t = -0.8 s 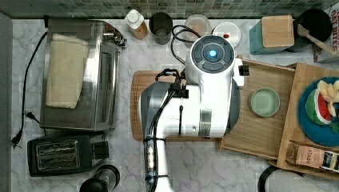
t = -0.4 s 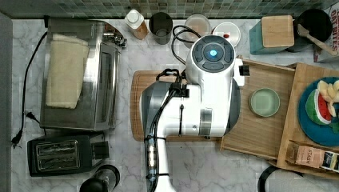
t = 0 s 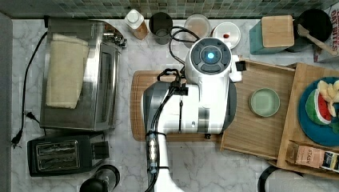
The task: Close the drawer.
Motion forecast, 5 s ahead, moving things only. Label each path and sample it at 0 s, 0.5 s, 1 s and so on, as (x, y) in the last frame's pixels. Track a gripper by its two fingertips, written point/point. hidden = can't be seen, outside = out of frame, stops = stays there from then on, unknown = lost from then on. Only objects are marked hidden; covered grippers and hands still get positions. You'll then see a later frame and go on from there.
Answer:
wooden drawer with black handle: (257, 109) (257, 109) (257, 109) (257, 109) (257, 109) (257, 109) (261, 109) (270, 111) (279, 113) (304, 118) (313, 120)
small green bowl: (264, 102) (264, 102) (264, 102) (264, 102) (264, 102) (264, 102) (268, 103) (276, 105) (284, 107) hidden hidden
gripper: (201, 86)/(197, 83) (203, 85)/(198, 83) (203, 85)/(199, 83) (202, 85)/(198, 84) (202, 87)/(198, 85) (206, 93)/(201, 92) (212, 99)/(208, 98) (217, 100)/(213, 100) (232, 104)/(228, 104) (257, 108)/(253, 108) (267, 111)/(263, 110)

